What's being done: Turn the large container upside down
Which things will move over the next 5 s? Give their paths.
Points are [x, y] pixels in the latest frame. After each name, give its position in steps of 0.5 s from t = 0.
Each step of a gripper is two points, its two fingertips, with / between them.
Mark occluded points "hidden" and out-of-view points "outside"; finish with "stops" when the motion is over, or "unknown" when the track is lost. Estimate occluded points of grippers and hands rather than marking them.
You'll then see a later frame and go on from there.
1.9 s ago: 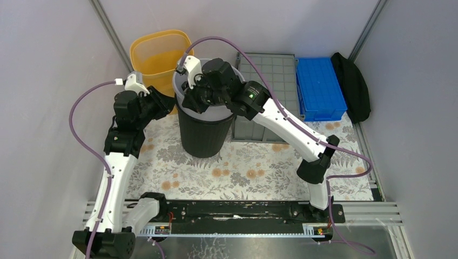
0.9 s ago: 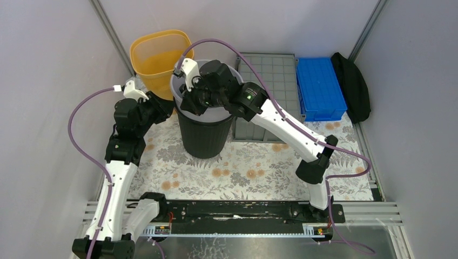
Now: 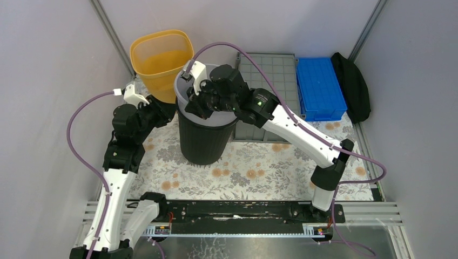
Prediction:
large light grey bin: [205, 111] [203, 112] [201, 113] [197, 108] [193, 103] [198, 104] [202, 101] [206, 100] [208, 100] [212, 102] [216, 104]
black bin: [205, 122] [202, 123] [199, 124] [194, 119] [188, 113] [192, 113] [196, 110] [198, 108] [200, 108] [200, 106] [202, 104]
robot's left gripper: [172, 107]/[177, 105] [166, 113]/[179, 108] [173, 123]/[185, 119] [178, 136]/[189, 130] [176, 121]/[185, 115] [179, 117]/[185, 112] [186, 116]/[189, 114] [188, 116]/[191, 114] [190, 117]/[193, 115] [194, 120]/[197, 119] [203, 127]/[205, 126]
robot's right gripper: [186, 106]/[187, 105] [188, 106]/[188, 105] [184, 103]/[185, 102] [175, 89]/[176, 88] [175, 93]/[176, 92] [178, 93]/[179, 93] [179, 94]/[181, 93] [184, 95]/[185, 94] [187, 96]/[189, 96] [196, 104]/[197, 103] [212, 119]/[213, 118]

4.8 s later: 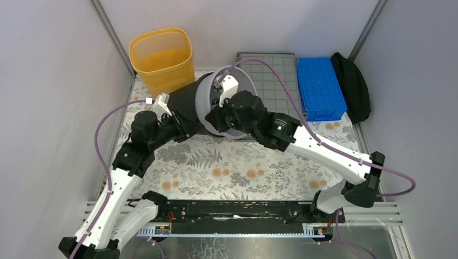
large light grey bin: [214, 103] [218, 105] [236, 118] [229, 135] [217, 140] [209, 147] [200, 158] [196, 159] [189, 158] [188, 155] [198, 144]
black bin: [200, 104] [203, 104] [221, 124] [217, 148] [206, 154] [194, 156] [182, 161] [178, 162] [170, 157] [170, 158] [180, 142]
robot's left gripper: [200, 127]/[202, 125] [205, 127]/[207, 126] [171, 131]/[173, 130] [158, 127]/[167, 122] [154, 121]/[164, 116] [164, 131]/[173, 127] [170, 136]/[178, 132] [174, 135]/[181, 132] [178, 135]/[184, 132] [180, 133]/[188, 130] [186, 127]/[198, 124]
robot's right gripper: [207, 116]/[208, 115] [216, 121]/[217, 120] [234, 119]/[235, 119] [216, 125]/[216, 124] [214, 125]/[215, 124] [222, 144]/[224, 143] [228, 176]/[231, 171] [215, 166]/[223, 160] [210, 151]/[215, 149] [211, 155]/[211, 155] [219, 145]/[220, 145]

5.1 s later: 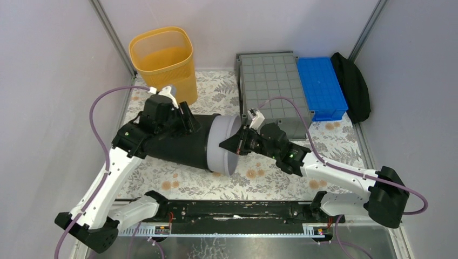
large light grey bin: [200, 142] [198, 137] [198, 137] [198, 138] [198, 138] [198, 138] [200, 138] [200, 140] [201, 142] [207, 140] [214, 138]
black bin: [181, 140] [180, 134] [180, 134] [180, 134] [180, 134] [181, 134] [183, 134] [177, 138] [165, 142] [156, 143] [149, 145]
robot's left gripper: [188, 129]/[201, 126] [206, 136]/[210, 136] [201, 133]/[211, 133] [191, 132]/[201, 132] [190, 133]/[202, 133] [199, 133]/[201, 133] [204, 131]/[204, 131] [198, 120]/[200, 120] [175, 121]/[190, 119] [167, 122]/[182, 120] [164, 123]/[179, 120]

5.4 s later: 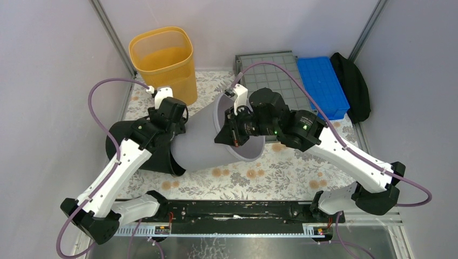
large light grey bin: [217, 136] [223, 139] [240, 142] [246, 142] [244, 141] stops
black bin: [147, 146] [147, 145] [149, 145] [150, 144] [150, 144] [151, 144] [148, 145] [150, 142] [168, 125] [178, 114] [179, 114]
robot's left gripper: [163, 127]/[178, 124] [163, 128]/[179, 126] [163, 128]/[180, 126] [164, 127]/[181, 125] [163, 126]/[180, 124] [163, 125]/[181, 122] [163, 123]/[171, 122] [165, 115]/[169, 115] [163, 96]/[167, 96] [143, 103]/[146, 101] [143, 118]/[151, 114]
robot's right gripper: [216, 139]/[216, 139] [227, 144]/[227, 144] [240, 157]/[240, 157] [245, 157]/[245, 157] [232, 165]/[237, 158] [227, 166]/[236, 154] stops

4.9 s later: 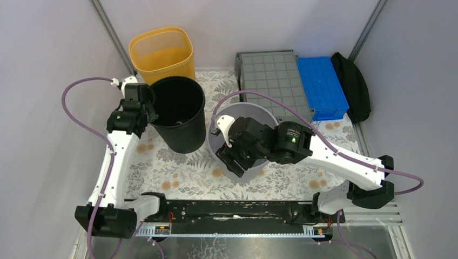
large light grey bin: [242, 142] [240, 142] [242, 142] [242, 142] [242, 142] [241, 142] [236, 146] [232, 146] [218, 147] [207, 149] [200, 145]
black bin: [179, 114] [181, 112] [186, 106] [188, 104] [188, 104] [188, 104] [188, 104] [190, 104] [190, 104] [190, 104] [190, 101]
robot's left gripper: [142, 117]/[150, 113] [147, 111]/[153, 108] [151, 96]/[157, 93] [154, 88]/[165, 82] [146, 72]/[166, 60] [149, 90]/[169, 79] [152, 98]/[172, 89] [151, 101]/[171, 92] [151, 96]/[170, 87] [155, 93]/[173, 83] [159, 94]/[176, 83]
robot's right gripper: [229, 168]/[239, 153] [225, 168]/[237, 151] [218, 169]/[231, 151] [215, 171]/[228, 155] [217, 173]/[229, 158] [212, 166]/[216, 163] [215, 157]/[216, 156] [223, 147]/[224, 146] [229, 143]/[230, 144] [226, 138]/[226, 139] [227, 131]/[227, 132]

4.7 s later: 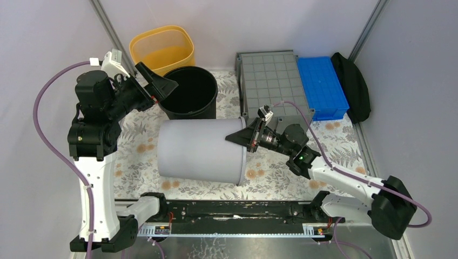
large light grey bin: [203, 150] [198, 140] [203, 131] [214, 132] [207, 135] [185, 137] [167, 132] [167, 133] [184, 138] [200, 137] [210, 135]
black bin: [190, 104] [191, 97] [200, 87] [205, 85] stops
robot's left gripper: [158, 94]/[175, 83] [159, 94]/[176, 84] [157, 94]/[175, 84] [156, 105]/[175, 95] [148, 110]/[168, 100] [131, 112]/[153, 99] [131, 110]/[153, 97] [132, 110]/[153, 97] [137, 113]/[158, 101] [146, 121]/[165, 109] [159, 124]/[177, 113]
robot's right gripper: [226, 136]/[226, 137] [224, 123]/[224, 124] [230, 116]/[230, 117] [242, 125]/[241, 126] [235, 128]/[234, 129] [210, 129]/[210, 130] [183, 121]/[183, 121] [194, 131]/[193, 134] [216, 153]/[217, 159] [234, 168]/[239, 177] [244, 160]/[256, 165]

